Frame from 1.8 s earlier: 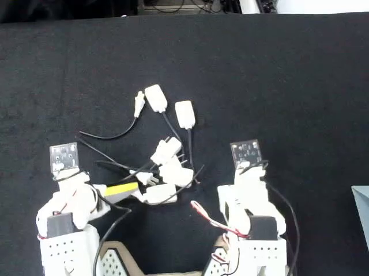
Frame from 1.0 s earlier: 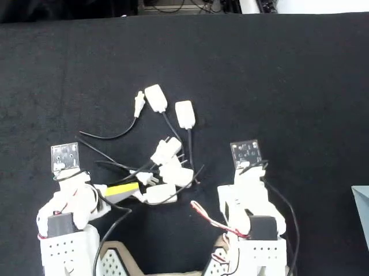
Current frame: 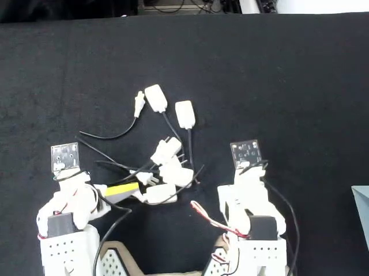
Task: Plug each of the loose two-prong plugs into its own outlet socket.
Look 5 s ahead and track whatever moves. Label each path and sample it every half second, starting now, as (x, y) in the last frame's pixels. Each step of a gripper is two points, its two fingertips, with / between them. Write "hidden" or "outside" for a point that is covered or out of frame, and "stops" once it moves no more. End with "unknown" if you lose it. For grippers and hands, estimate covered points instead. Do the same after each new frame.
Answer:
left gripper: (138, 185)/(138, 189) (140, 186)/(140, 190) (142, 186)/(142, 191) (143, 183)/(143, 187) (141, 177)/(141, 181) (137, 169)/(137, 173) (120, 161)/(120, 165) (94, 153)/(92, 156) (81, 160)/(78, 161) (73, 176)/(70, 177) (69, 181)/(66, 182)
right gripper: (232, 190)/(236, 189) (232, 190)/(236, 189) (232, 190)/(236, 189) (232, 190)/(236, 189) (232, 190)/(236, 189) (232, 190)/(236, 189) (232, 186)/(236, 186) (232, 170)/(236, 169) (237, 157)/(242, 156) (229, 148)/(235, 146) (190, 153)/(197, 145)

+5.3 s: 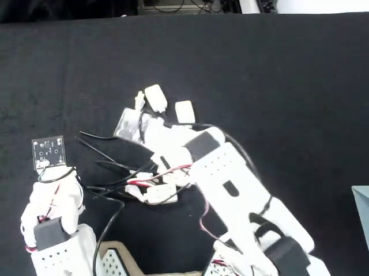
white two-prong plug with black cord: hidden hidden hidden hidden (185, 141) (215, 142) (222, 153) (229, 171) hidden (229, 171) (230, 169)
right gripper: (163, 158)/(171, 146) (156, 157)/(164, 145) (155, 154)/(161, 145) (164, 149)/(169, 142) (184, 145)/(190, 138) (214, 146)/(220, 139) (220, 154)/(227, 146) (225, 161)/(236, 151) (220, 176)/(231, 164) (225, 172)/(234, 161) (226, 173)/(232, 163)

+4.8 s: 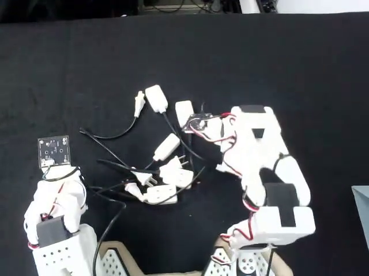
white two-prong plug with black cord: (229, 171) (230, 167) (230, 170) hidden hidden (228, 154) hidden hidden hidden hidden hidden
left gripper: (72, 183)/(68, 184) (72, 183)/(68, 184) (72, 183)/(68, 184) (72, 183)/(68, 184) (73, 183)/(69, 183) (74, 182)/(70, 183) (74, 182)/(70, 183) (75, 182)/(71, 183) (70, 167)/(66, 168) (67, 141)/(63, 142) (95, 119)/(91, 119)
right gripper: (225, 174)/(232, 164) (227, 171)/(232, 163) (227, 174)/(232, 166) (227, 154)/(232, 146) (227, 156)/(232, 148) (228, 158)/(233, 150) (229, 152)/(235, 144) (231, 147)/(237, 139) (232, 146)/(239, 138) (235, 147)/(242, 140) (242, 145)/(250, 139)

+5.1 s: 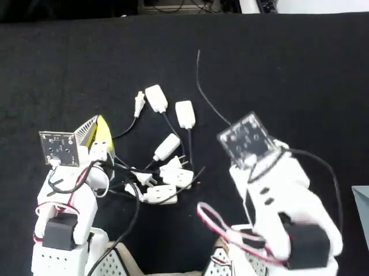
white two-prong plug with black cord: hidden (201, 160) (194, 165) (188, 168) (185, 167) (182, 166) (183, 164) (186, 162) (203, 154) (223, 144) (234, 144)
left gripper: (101, 116)/(97, 116) (111, 114)/(107, 114) (124, 112)/(120, 112) (138, 112)/(134, 112) (154, 122)/(150, 121) (170, 132)/(166, 130) (164, 129)/(160, 126) (144, 117)/(140, 114) (129, 122)/(125, 121) (115, 132)/(111, 132) (145, 138)/(138, 136)
right gripper: (243, 144)/(251, 138) (197, 165)/(206, 155) (188, 168)/(197, 157) (180, 170)/(189, 158) (178, 170)/(188, 159) (177, 170)/(186, 160) (178, 168)/(188, 160) (182, 165)/(191, 158) (197, 155)/(208, 150) (216, 143)/(227, 141) (226, 142)/(239, 140)

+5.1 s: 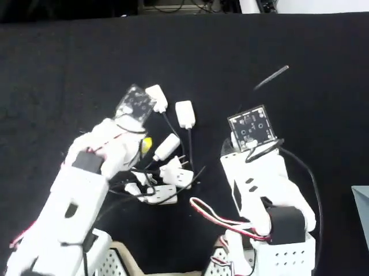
white two-prong plug with black cord: (236, 144) (235, 144) (235, 145) (235, 145) (235, 145) (235, 145) (235, 145) (235, 145) (235, 145) (234, 144) (222, 143)
white two-prong plug with black cord: (144, 178) (144, 178) (142, 178) (111, 149) (105, 149) hidden hidden hidden hidden (105, 150) hidden
white outlet socket with black cord: (167, 147) (167, 147) (163, 146) hidden hidden hidden hidden (150, 159) (143, 151) stops
left gripper: (150, 140)/(143, 137) (171, 152)/(157, 143) (168, 150)/(158, 141) (146, 96)/(134, 92) (121, 81)/(107, 78) (130, 101)/(115, 98) (148, 128)/(132, 125) (167, 155)/(149, 151) (149, 140)/(135, 142) (139, 138)/(128, 142) (132, 156)/(123, 160)
right gripper: (228, 142)/(241, 140) (228, 143)/(240, 140) (228, 143)/(240, 141) (228, 143)/(240, 141) (228, 143)/(240, 141) (228, 143)/(240, 141) (228, 143)/(240, 141) (228, 143)/(240, 141) (228, 143)/(240, 141) (227, 142)/(239, 140) (215, 143)/(227, 139)

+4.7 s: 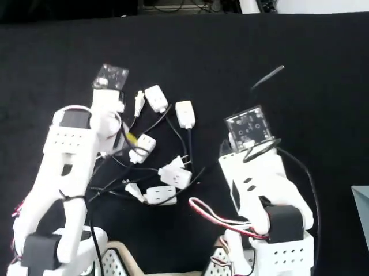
white two-prong plug with black cord: (234, 144) (214, 142) (193, 135) (183, 125) (182, 124) (182, 125) (182, 125) (173, 126) (153, 126) (145, 124) (141, 126)
white outlet socket with black cord: (142, 149) (141, 148) (130, 143) (128, 142) (128, 142) (128, 142) (131, 145) stops
left gripper: (137, 141)/(127, 145) (128, 167)/(121, 171) (108, 170)/(104, 174) (114, 167)/(112, 172) (116, 152)/(114, 158) (115, 135)/(114, 141) (125, 137)/(120, 141) (117, 143)/(113, 147) (98, 155)/(97, 160) (100, 165)/(98, 170) (101, 167)/(98, 171)
right gripper: (226, 142)/(239, 140) (207, 143)/(219, 139) (186, 136)/(198, 132) (176, 126)/(188, 122) (175, 125)/(187, 121) (175, 126)/(187, 122) (175, 126)/(187, 122) (166, 127)/(178, 123) (147, 128)/(158, 123) (139, 127)/(150, 122) (135, 128)/(145, 124)

